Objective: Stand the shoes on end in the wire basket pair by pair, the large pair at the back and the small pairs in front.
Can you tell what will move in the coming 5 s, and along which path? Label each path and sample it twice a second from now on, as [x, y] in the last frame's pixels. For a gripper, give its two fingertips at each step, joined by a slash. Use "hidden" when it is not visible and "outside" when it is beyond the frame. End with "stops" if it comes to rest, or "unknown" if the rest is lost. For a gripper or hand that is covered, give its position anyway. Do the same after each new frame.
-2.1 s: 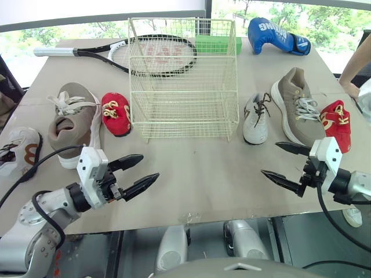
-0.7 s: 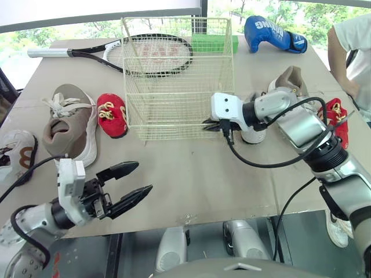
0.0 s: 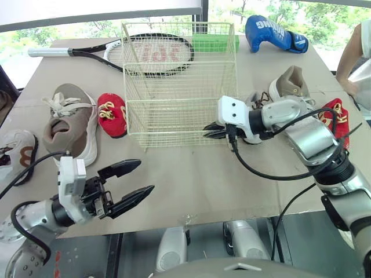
large taupe sneaker: [74, 125] [74, 125] [74, 125] [74, 125] [74, 125] [75, 124] [58, 109] [89, 76] [166, 71] [200, 108] [211, 117]
left gripper: [141, 162]/[154, 186] [174, 143]/[185, 169] [181, 125]/[195, 147] [121, 128]/[139, 135] [54, 139]/[80, 136] [45, 141]/[72, 137] [30, 129]/[52, 122] [41, 93]/[67, 93] [100, 71]/[119, 83] [148, 90]/[148, 106] [165, 91]/[163, 108]
right gripper: [203, 129]/[203, 136] [250, 103]/[240, 130] [303, 112]/[280, 132] [256, 116]/[242, 154] [227, 116]/[223, 160] [224, 116]/[221, 160] [222, 116]/[218, 159] [234, 101]/[228, 137] [266, 78]/[260, 107] [264, 77]/[265, 107] [238, 86]/[242, 114]

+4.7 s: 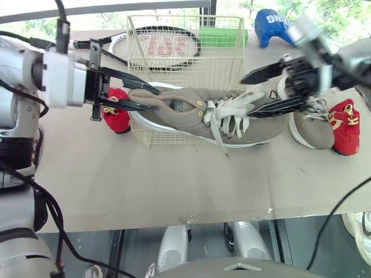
large taupe sneaker: [208, 115] [215, 118] [217, 92] [216, 28] [186, 8] [158, 8] [159, 10] [156, 18] [150, 31] [153, 43] [165, 46]
small white sneaker: [19, 151] hidden hidden [13, 153] [15, 152] [12, 153] [8, 156] [8, 156] [8, 156] [8, 156] [17, 150]
left gripper: [160, 92]/[158, 108] [170, 90]/[167, 108] [149, 83]/[148, 104] [113, 91]/[125, 109] [113, 98]/[133, 111] [95, 98]/[117, 110] [73, 108]/[97, 119] [74, 109]/[98, 120] [79, 111]/[102, 122] [95, 110]/[115, 121] [133, 117]/[150, 134]
right gripper: [241, 82]/[246, 115] [236, 90]/[238, 113] [238, 80]/[238, 96] [245, 26]/[245, 34] [205, 0]/[204, 1] [170, 0]/[164, 2] [168, 0]/[161, 5] [164, 2]/[156, 7] [177, 6]/[155, 24] [187, 17]/[160, 44] [219, 41]/[197, 69]

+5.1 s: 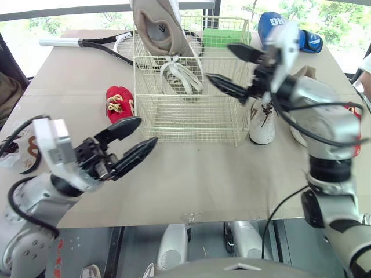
left gripper: [141, 119]/[158, 138] [197, 117]/[212, 138] [195, 117]/[210, 137] [192, 115]/[207, 134] [191, 114]/[206, 133] [192, 115]/[207, 134] [193, 117]/[208, 136] [194, 119]/[209, 139] [195, 117]/[210, 137] [198, 115]/[213, 136] [198, 119]/[214, 139]
right gripper: [227, 46]/[206, 75] [326, 115]/[296, 129] [331, 120]/[303, 132] [331, 120]/[303, 132] [328, 118]/[300, 130] [327, 118]/[299, 129] [325, 118]/[297, 130] [323, 118]/[297, 130] [317, 115]/[293, 126] [324, 99]/[300, 107] [317, 96]/[302, 101]

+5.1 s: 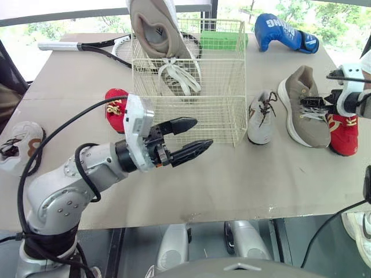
large taupe sneaker: [167, 47] [159, 47] [159, 47] [159, 47] [159, 47] [159, 47] [157, 46] [160, 46] [161, 46] [162, 46] [169, 45]
large taupe sneaker: [304, 109] [302, 107] [297, 108] [293, 76] [273, 28] [228, 7] [203, 11] [201, 30] [203, 37] [205, 38] [211, 38]
small white sneaker: [20, 148] [20, 148] [13, 155] [13, 155] [13, 155] [13, 155] [13, 155] [13, 155] [13, 155] [15, 153] [21, 147]
left gripper: [197, 121]/[213, 141] [197, 124]/[214, 144] [203, 129]/[219, 156] [190, 113]/[205, 137] [165, 102]/[182, 122] [145, 101]/[165, 120] [131, 98]/[153, 114] [125, 97]/[146, 114] [129, 94]/[147, 108] [69, 120]/[90, 116] [28, 156]/[50, 150]
right gripper: [313, 98]/[301, 102] [305, 105]/[301, 108] [307, 105]/[306, 108] [311, 67]/[308, 73] [300, 13]/[294, 18] [250, 2]/[245, 3] [217, 3]/[207, 7] [235, 17]/[205, 28] [241, 45]/[213, 69] [229, 103]/[221, 144] [223, 117]/[219, 161]

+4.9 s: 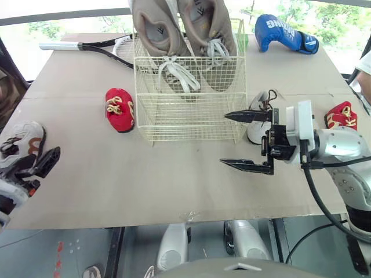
cream wire basket: [192, 81] [192, 81] [192, 81] [192, 81] [192, 81] [192, 81] [185, 81] [182, 81] [189, 81] [188, 81] [185, 82]
large taupe sneaker: [169, 45] [169, 45] [169, 45] [169, 45] [166, 43] [166, 43] [158, 43] [156, 44] [165, 45] [164, 45] [162, 47]
large taupe sneaker: [211, 38] [211, 38] [211, 38] [210, 37] [208, 36] [208, 36] [201, 36] [200, 37] [208, 38] [206, 38] [203, 39]
small white sneaker: [21, 148] [24, 145] [25, 126] [78, 52] [194, 116] [205, 117] [196, 95] [165, 56] [145, 39] [150, 55] [149, 68]
left gripper: [35, 155]/[60, 148] [0, 158]/[12, 159] [4, 138]/[25, 136] [43, 63]/[66, 68] [170, 99]/[167, 111] [185, 97]/[179, 108] [154, 106]/[152, 120] [105, 117]/[115, 134] [88, 119]/[107, 133] [86, 117]/[107, 130] [93, 118]/[112, 131]
right gripper: [224, 116]/[220, 160] [219, 120]/[216, 166] [223, 113]/[217, 157] [236, 86]/[230, 124] [242, 75]/[244, 105] [223, 96]/[221, 113] [206, 89]/[202, 100] [181, 53]/[171, 62] [161, 33]/[147, 42] [168, 52]/[156, 66] [171, 57]/[152, 79]

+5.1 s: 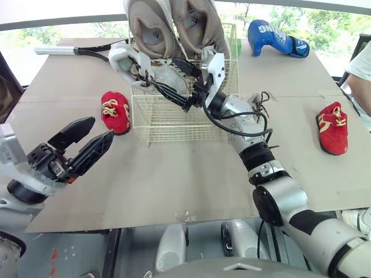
large taupe sneaker: [203, 39] [203, 39] [203, 39] [203, 39] [204, 38] [208, 38] [212, 39] [211, 40] [208, 40] stops
small white sneaker: [148, 71] [146, 69] [146, 69] [147, 68] [152, 63] [157, 71] [164, 87] stops
small white sneaker: [255, 118] [255, 118] [255, 118] [255, 118] [255, 118] [257, 118] [261, 118] [260, 118] [256, 111] [243, 80] [231, 49]
left gripper: [94, 118]/[113, 131] [98, 120]/[117, 133] [100, 129]/[118, 141] [100, 129]/[118, 144] [102, 129]/[121, 145] [109, 126]/[127, 142] [127, 123]/[143, 141] [168, 121]/[180, 145] [183, 117]/[191, 149] [171, 111]/[183, 139] [158, 105]/[174, 129]
right gripper: [172, 58]/[151, 82] [172, 63]/[158, 96] [155, 53]/[141, 76] [159, 57]/[147, 71] [166, 57]/[157, 63] [178, 65]/[166, 77] [211, 84]/[194, 105] [276, 109]/[259, 125] [257, 108]/[254, 112] [250, 78]/[245, 84] [244, 48]/[236, 55]

